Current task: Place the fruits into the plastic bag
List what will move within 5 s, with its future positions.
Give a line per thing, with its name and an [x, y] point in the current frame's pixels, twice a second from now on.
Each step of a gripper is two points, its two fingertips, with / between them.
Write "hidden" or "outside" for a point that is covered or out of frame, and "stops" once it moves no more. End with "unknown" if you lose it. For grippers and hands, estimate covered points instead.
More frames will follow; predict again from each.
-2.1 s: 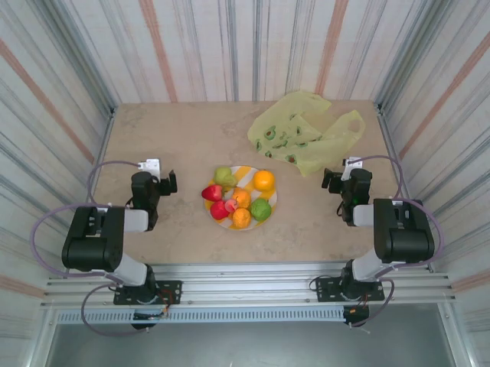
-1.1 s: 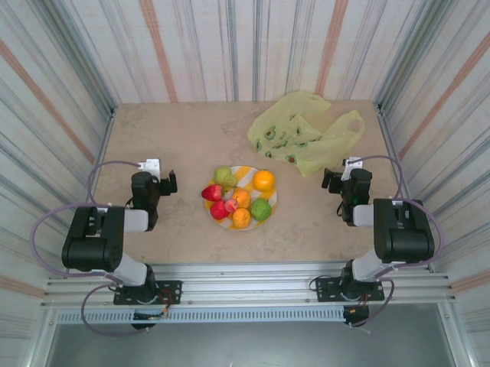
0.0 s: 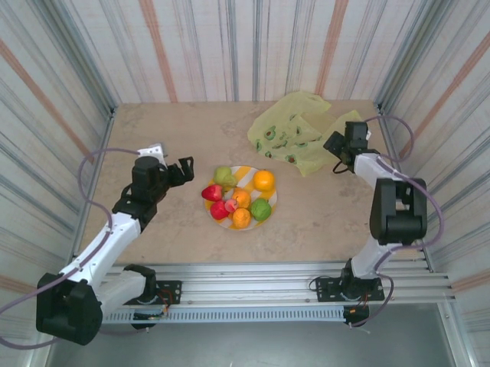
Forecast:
yellow-green plastic bag: [305, 135] [313, 120] [321, 105] [324, 98] [307, 115] [297, 119] [297, 120] [297, 122] [297, 122] [297, 122] [303, 134]
robot's left gripper: [167, 166]/[191, 159] [172, 168]/[196, 162] [190, 140]/[215, 146] [244, 112]/[259, 138] [277, 87]/[286, 113] [303, 99]/[303, 99] [305, 95]/[305, 95] [296, 83]/[296, 83] [291, 81]/[291, 81] [288, 83]/[288, 83] [278, 77]/[285, 71]
robot's right gripper: [331, 141]/[350, 155] [352, 135]/[352, 135] [356, 84]/[356, 84] [341, 94]/[341, 94] [330, 98]/[330, 98] [321, 86]/[333, 82] [339, 96]/[363, 99] [295, 150]/[314, 151] [259, 138]/[277, 137] [268, 121]/[283, 122] [313, 113]/[313, 113]

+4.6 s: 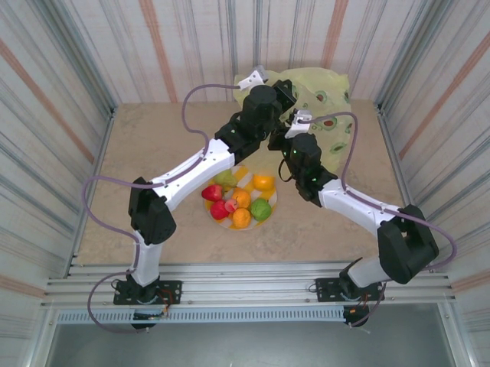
yellow-green plastic bag: [297, 122] [305, 137] [312, 151] [325, 163] [334, 173] [332, 174] [331, 174] [330, 174] [331, 174] [332, 174] [328, 174]
smooth orange: [263, 180] [263, 180] [263, 180] [263, 180] [263, 180] [263, 180] [263, 180] [264, 180] [279, 176] [315, 170] [315, 165]
robot's left gripper: [287, 83]/[288, 83] [275, 75]/[286, 68] [270, 106]/[284, 102] [221, 169]/[241, 171] [222, 175]/[244, 182] [247, 169]/[268, 181] [253, 174]/[273, 185] [254, 175]/[271, 184] [271, 179]/[285, 192] [306, 163]/[320, 177] [306, 161]/[321, 174]
robot's right gripper: [274, 118]/[281, 118] [326, 112]/[326, 112] [331, 131]/[331, 131] [337, 135]/[337, 135] [340, 141]/[340, 141] [342, 144]/[342, 144] [340, 144]/[340, 144] [338, 146]/[338, 146] [336, 146]/[336, 146] [330, 151]/[330, 151] [323, 151]/[323, 151]

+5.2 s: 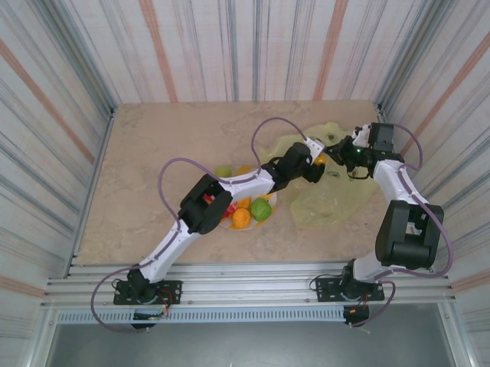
small pink peach: [231, 205] [231, 205] [231, 205] [231, 205] hidden [231, 205] [231, 205] hidden hidden hidden [312, 198]
robot's left gripper: [311, 156]/[326, 166] [308, 156]/[327, 169] [299, 160]/[317, 175] [269, 172]/[287, 186] [225, 194]/[243, 202] [233, 197]/[241, 201] [238, 196]/[240, 197] [254, 192]/[254, 193] [301, 182]/[301, 182] [316, 179]/[316, 179] [319, 171]/[325, 176]

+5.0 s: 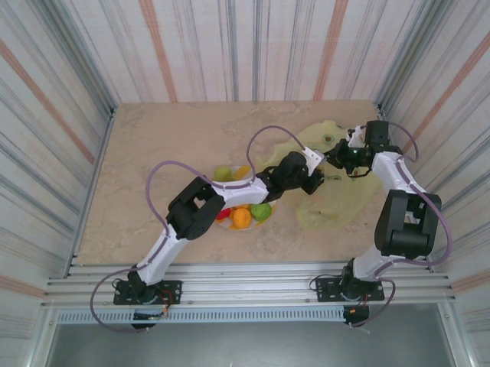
smooth orange: [315, 160] [315, 160] [315, 160] [316, 160] [318, 163] [324, 169] [329, 171] stops
small pink peach: [312, 198] [312, 200] [312, 200] [312, 200] [318, 198] [331, 193] [340, 190] stops
robot's left gripper: [319, 171]/[326, 176] [306, 169]/[314, 177] [261, 172]/[277, 184] [255, 169]/[270, 176] [273, 166]/[273, 166] [280, 154]/[280, 154] [263, 148]/[267, 148] [231, 170]/[250, 173] [254, 192]/[270, 209] [259, 195]/[273, 214] [257, 197]/[269, 215]
robot's right gripper: [321, 156]/[321, 156] [321, 157]/[321, 157] [320, 157]/[320, 157] [320, 157]/[320, 157] [326, 161]/[326, 161] [332, 159]/[332, 159] [327, 156]/[327, 156] [322, 152]/[322, 152] stops

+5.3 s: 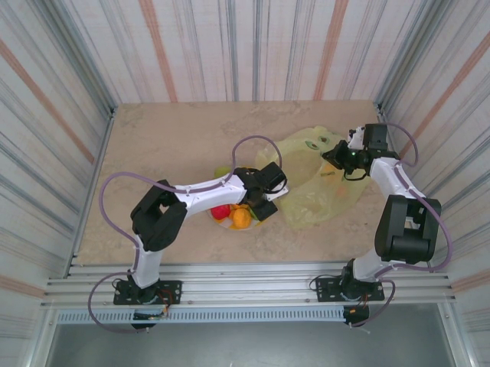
bumpy round green fruit: [260, 209] [277, 183] [291, 176] [305, 168] [309, 164] [308, 160] [303, 168] stops
robot's left gripper: [258, 199]/[268, 214] [273, 172]/[284, 188] [297, 162]/[307, 177] [301, 154]/[312, 168] [299, 149]/[314, 166] [295, 154]/[310, 171] [281, 185]/[294, 201] [232, 179]/[249, 189] [209, 168]/[232, 170] [215, 172]/[234, 174] [219, 173]/[232, 174]

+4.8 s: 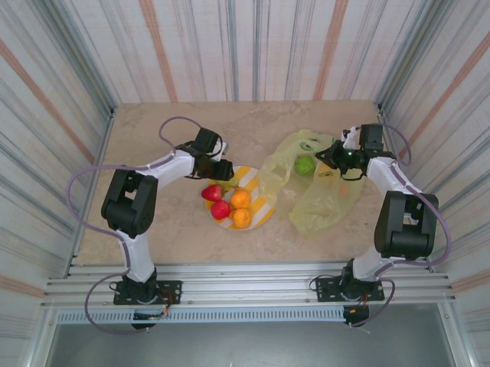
light green pear: [225, 177] [229, 168] [274, 177] [298, 177] [296, 177] [299, 178] stops
robot's left gripper: [218, 174]/[233, 175] [221, 164]/[235, 166] [280, 170]/[292, 180] [285, 163]/[297, 172] [290, 162]/[301, 173] [297, 168]/[309, 179] [293, 165]/[310, 179] [281, 152]/[299, 167] [268, 157]/[287, 174] [198, 191]/[220, 195] [206, 206]/[228, 206]

